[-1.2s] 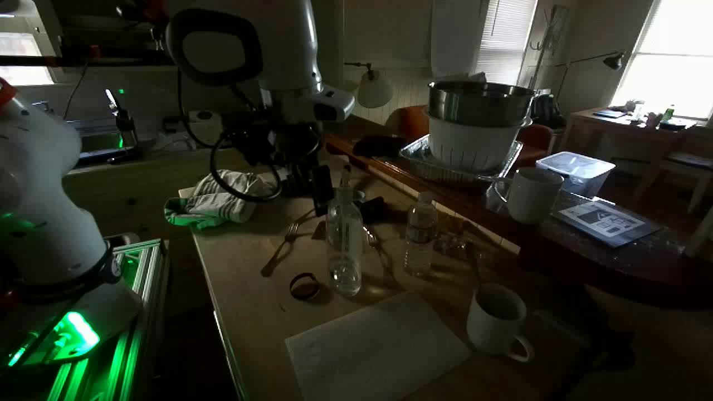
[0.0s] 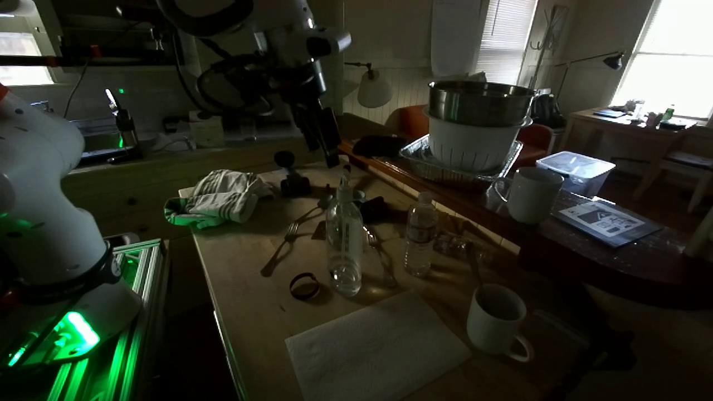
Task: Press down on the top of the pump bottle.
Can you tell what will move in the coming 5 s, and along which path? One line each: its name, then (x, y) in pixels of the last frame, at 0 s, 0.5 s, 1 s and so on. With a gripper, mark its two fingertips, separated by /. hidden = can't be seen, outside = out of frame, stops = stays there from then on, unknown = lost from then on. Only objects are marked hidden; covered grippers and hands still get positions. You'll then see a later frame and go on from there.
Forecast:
gripper: (333, 167)/(315, 153) (339, 145)/(331, 138) (341, 155)/(341, 155) (348, 168)/(348, 168) (349, 171)/(349, 171) (351, 171)/(351, 171) (346, 174)/(346, 174) (342, 176)/(342, 176) (342, 174)/(342, 174) (333, 166)/(333, 166) (339, 152)/(338, 150)

